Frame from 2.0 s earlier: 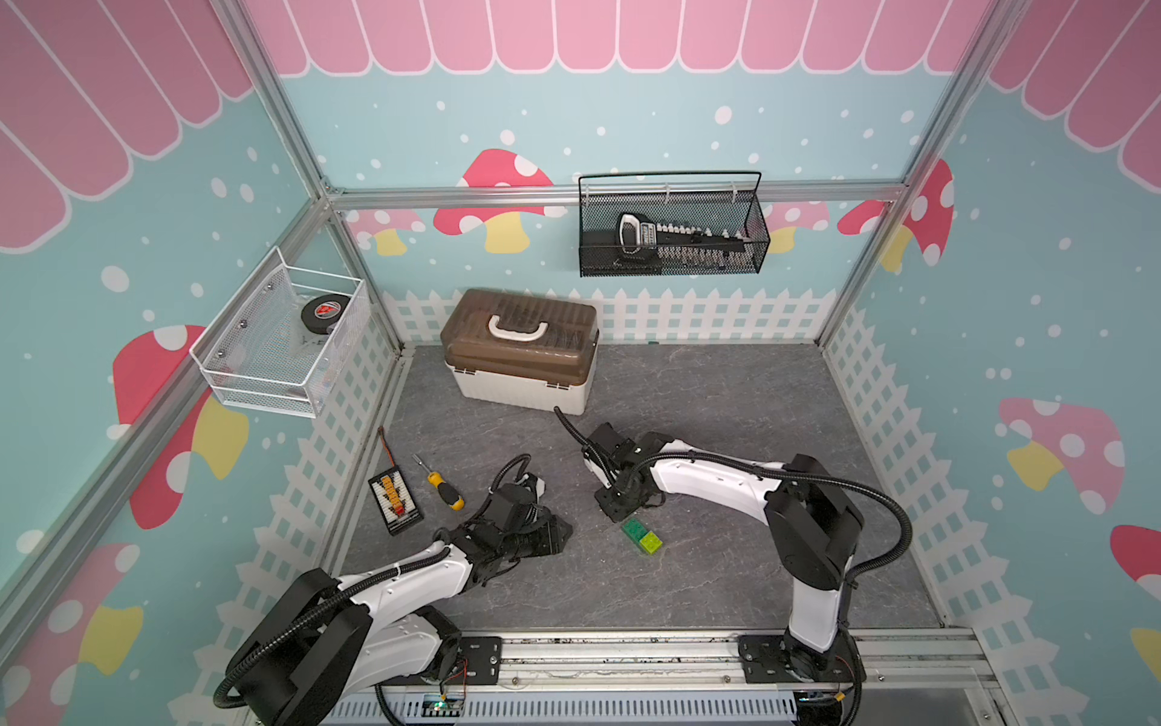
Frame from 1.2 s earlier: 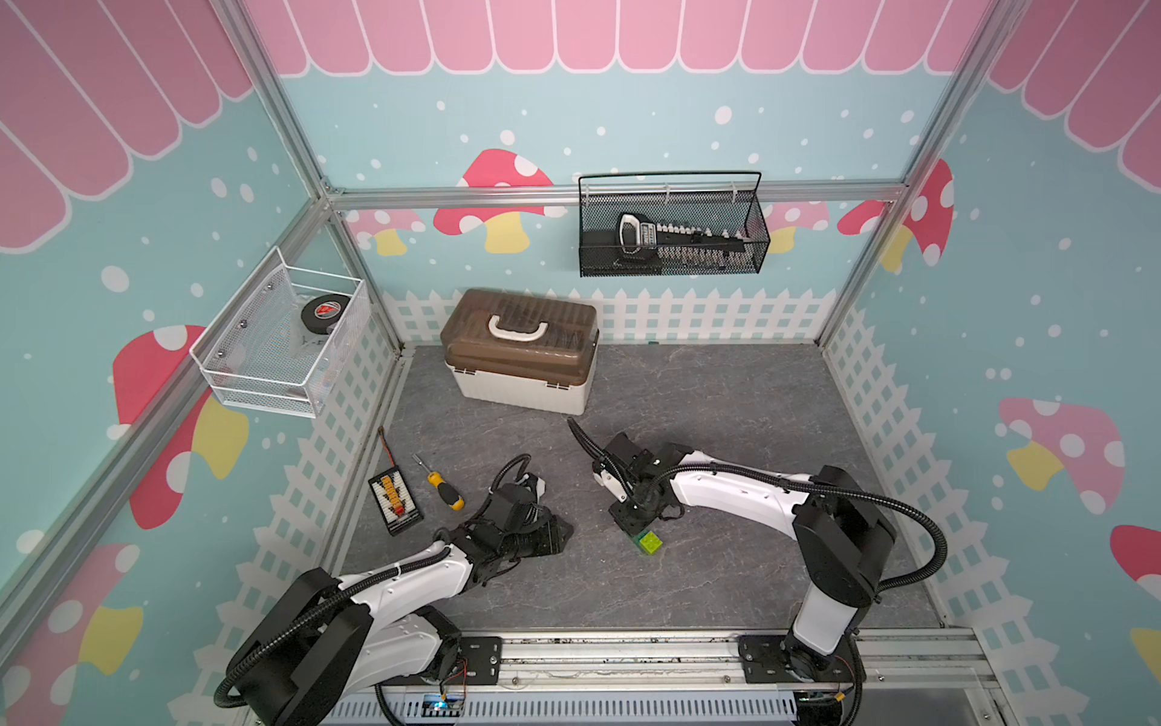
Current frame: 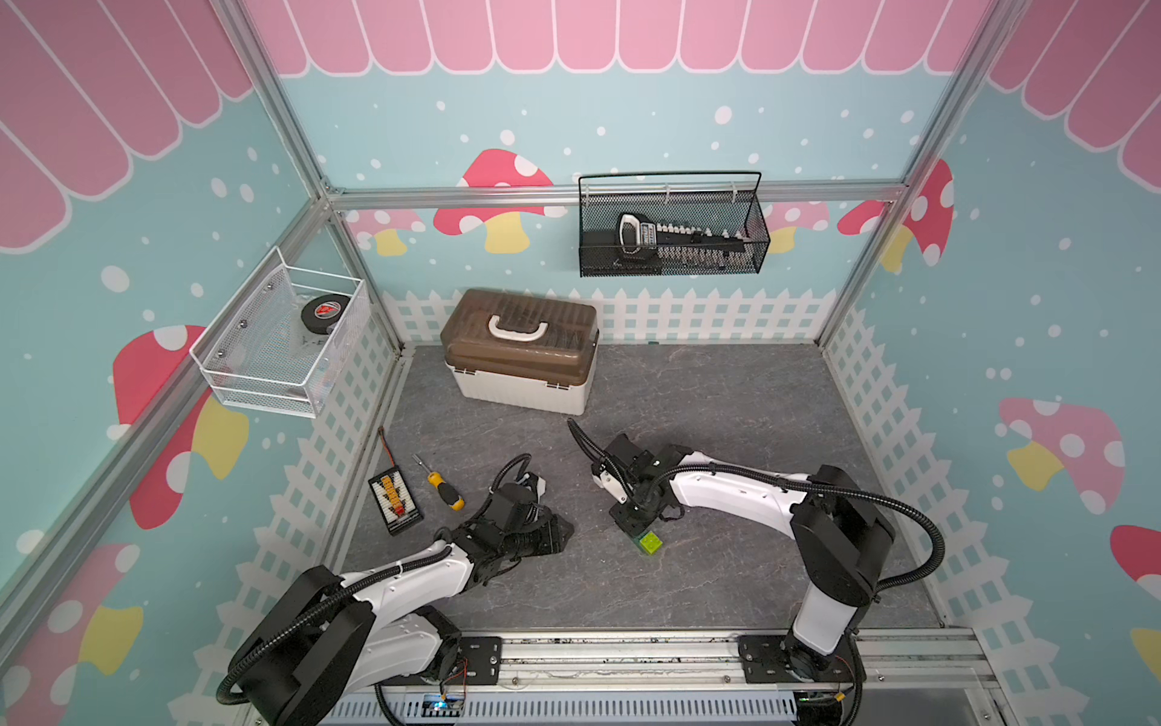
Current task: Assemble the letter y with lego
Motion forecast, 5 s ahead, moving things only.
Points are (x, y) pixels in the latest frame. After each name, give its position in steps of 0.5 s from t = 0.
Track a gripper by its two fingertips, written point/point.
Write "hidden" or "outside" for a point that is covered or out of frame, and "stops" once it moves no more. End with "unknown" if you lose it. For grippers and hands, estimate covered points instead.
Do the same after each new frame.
lime green lego brick: (649, 543) (649, 543) (651, 541) (662, 528) stops
dark green lego brick: (637, 532) (637, 532) (639, 532) (651, 518) (653, 508) (653, 508) (653, 508) (653, 508) (653, 508) (653, 508) hidden
blue lego brick: hidden hidden hidden (537, 486) (537, 486) hidden (535, 492) hidden hidden (591, 528) (591, 528)
robot's left gripper: (552, 533)/(572, 530) (552, 533)/(572, 530) (551, 533)/(572, 530) (550, 533)/(571, 530) (543, 510)/(566, 506) (514, 488)/(543, 477) (526, 485)/(548, 476) (557, 496)/(570, 493) (584, 524)/(603, 523) (572, 517)/(599, 515) (536, 533)/(564, 528)
robot's right gripper: (624, 526)/(634, 517) (626, 526)/(635, 517) (625, 527)/(635, 518) (635, 516)/(644, 507) (637, 503)/(653, 490) (643, 493)/(661, 480) (658, 493)/(677, 482) (663, 498)/(682, 487) (660, 500)/(679, 490) (652, 513)/(671, 501) (643, 512)/(660, 502)

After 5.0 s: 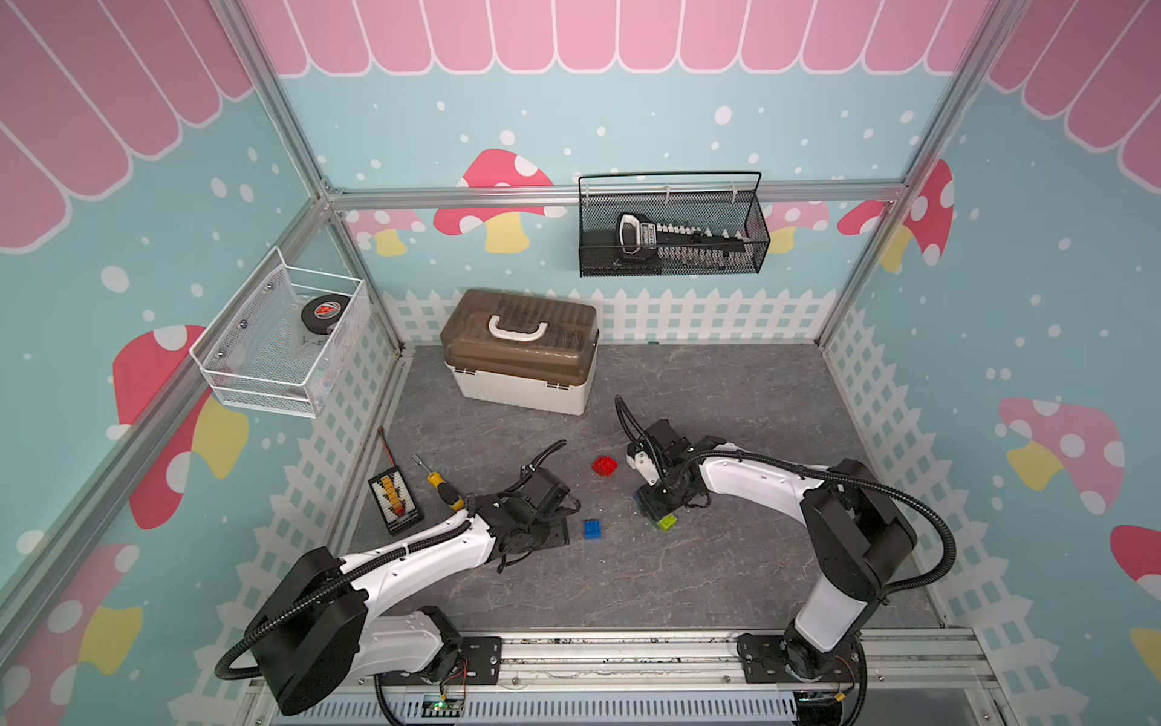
lime green lego brick: (666, 521) (664, 519) (629, 510) hidden hidden hidden hidden hidden hidden hidden hidden
blue lego brick: hidden hidden (602, 486) (586, 505) (577, 516) (576, 518) (575, 520) (574, 525) (574, 526) (568, 524) (562, 521)
robot's left gripper: (537, 533)/(565, 528) (530, 534)/(557, 527) (521, 544)/(548, 535) (512, 550)/(536, 539) stops
robot's right gripper: (643, 512)/(660, 502) (645, 514)/(656, 507) (611, 506)/(618, 496) (599, 517)/(602, 504) (593, 528)/(593, 514) (592, 529)/(591, 515) (591, 526)/(589, 512) (590, 534)/(588, 519) (592, 537)/(590, 522) (585, 534)/(583, 519) (582, 532)/(581, 518)

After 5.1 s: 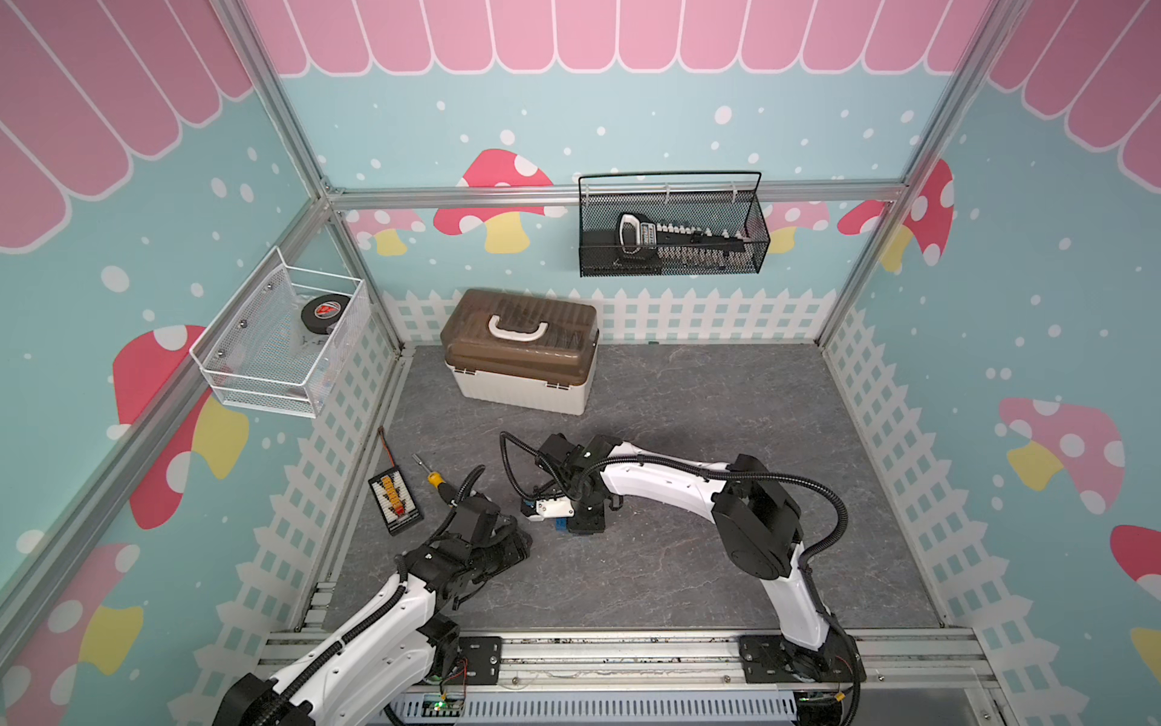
blue lego brick: (561, 521) (567, 517) (573, 514) (598, 505) (632, 496) (634, 499) (633, 499) (633, 498) (635, 487) (643, 476) (654, 474)
robot's left gripper: (506, 554)/(530, 540) (506, 554)/(530, 540) (506, 554)/(529, 540) (507, 552)/(531, 539) (513, 548)/(538, 536) (521, 544)/(545, 533) (523, 544)/(548, 534) (524, 543)/(549, 534) (527, 540)/(552, 531) (571, 476)/(599, 468) (591, 461)/(617, 454)
robot's right gripper: (581, 532)/(581, 517) (583, 532)/(583, 517) (582, 531)/(583, 517) (621, 521)/(625, 507) (641, 511)/(649, 498) (646, 519)/(655, 504) (642, 519)/(651, 505) (642, 517)/(650, 505) (642, 512)/(650, 501) (658, 497)/(668, 487) (661, 496)/(671, 486)

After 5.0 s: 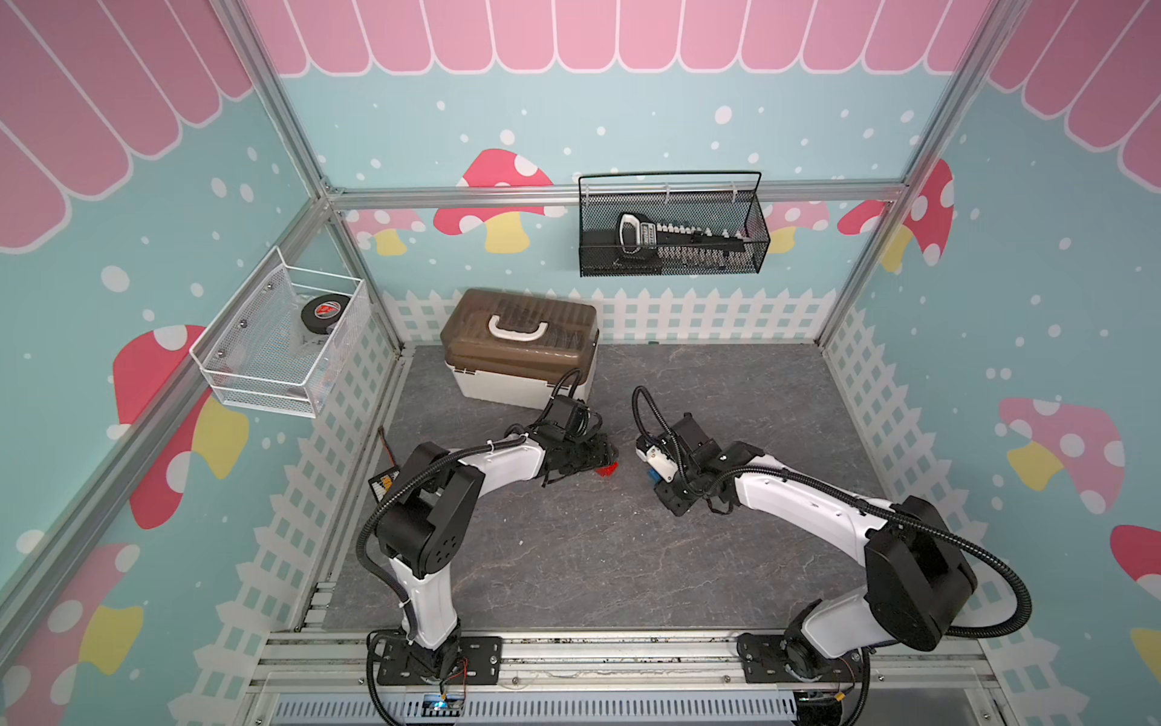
blue lego brick: (655, 474) (653, 474) (653, 474) (653, 474) (642, 476) (629, 479) (611, 477) (611, 477) (607, 478) (595, 490) (591, 492)
red lego piece: (606, 466) (608, 468) (605, 474) (595, 495) (592, 500) stops
robot's left gripper: (592, 460)/(618, 453) (599, 459)/(615, 455) (598, 462)/(613, 459) (587, 484)/(602, 480) (579, 493)/(596, 487) (569, 499)/(583, 494) (573, 503)/(587, 499) stops
robot's right gripper: (661, 496)/(671, 485) (658, 495)/(669, 485) (659, 495)/(669, 485) (659, 495)/(669, 486) (655, 498)/(665, 488) (633, 503)/(642, 492) (617, 499)/(626, 488) (619, 502)/(627, 491) (612, 501)/(620, 490) (603, 512)/(610, 500) (603, 514)/(610, 502)

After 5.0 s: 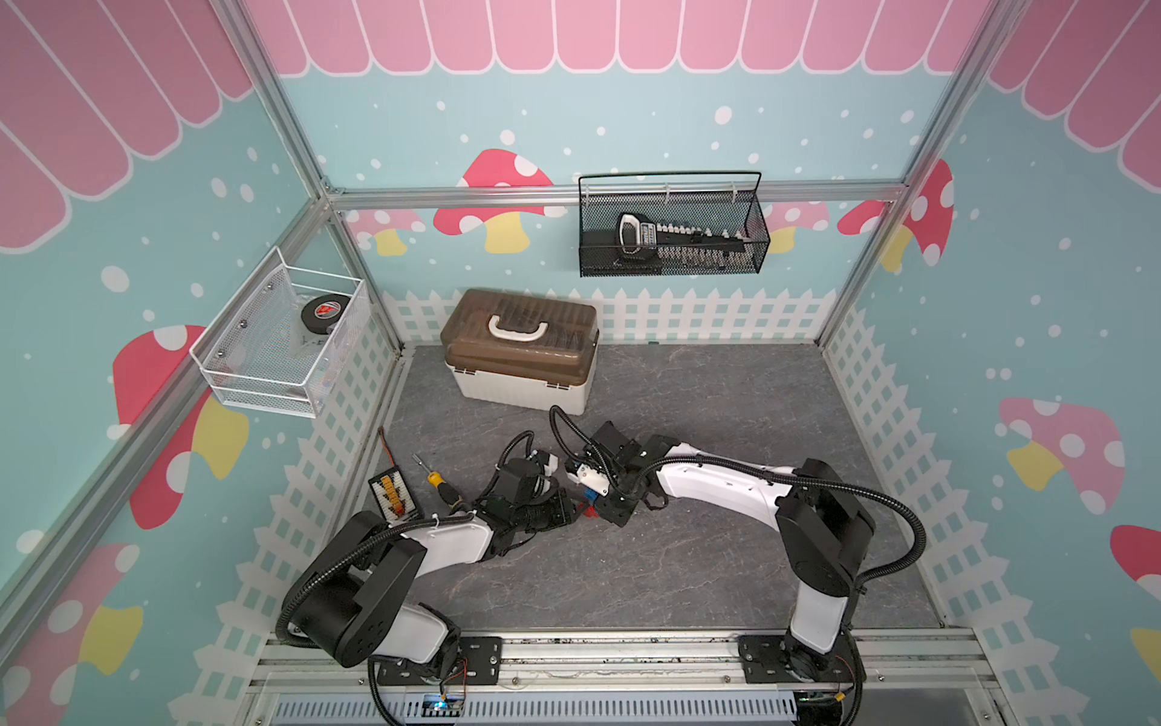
robot's left gripper: (576, 508)/(587, 505) (576, 508)/(587, 504) (576, 507)/(586, 504) (576, 507)/(586, 504) (576, 507)/(586, 504) (576, 507)/(586, 504) (572, 510)/(584, 506) (555, 504)/(570, 498) (541, 505)/(558, 499) stops

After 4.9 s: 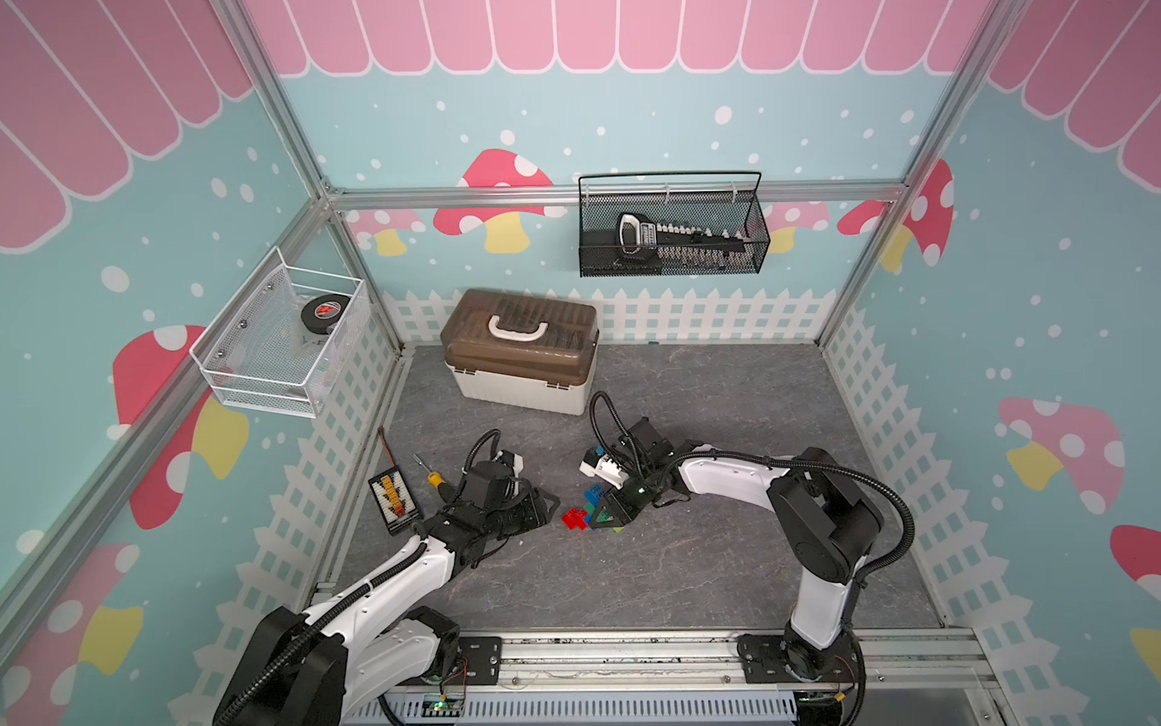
lime green lego brick: (617, 523) (617, 523) (619, 530) (623, 525) (628, 517) (629, 513) (631, 508) (623, 493) stops
blue lego brick: (591, 519) (591, 519) (595, 519) (599, 512) (603, 507) (605, 509) (606, 510) (613, 511) stops
red lego piece: (575, 519) (575, 517) (579, 512) (583, 503) (586, 498) (586, 502) (587, 509) (604, 526) stops
robot's left gripper: (541, 508)/(558, 502) (541, 507)/(559, 501) (541, 509)/(558, 502) (542, 510)/(560, 503) (553, 491)/(570, 485) (563, 481)/(576, 476) (573, 489)/(582, 486) (588, 523)/(596, 521) (574, 518)/(585, 516) (580, 509)/(590, 508) (551, 486)/(575, 482)
robot's right gripper: (591, 524)/(598, 518) (591, 523)/(597, 517) (594, 523)/(602, 516) (601, 514)/(611, 508) (597, 507)/(619, 493) (610, 503)/(636, 488) (631, 494)/(662, 475) (642, 493)/(675, 474) (648, 494)/(682, 475) (652, 494)/(687, 475) (665, 478)/(705, 461)

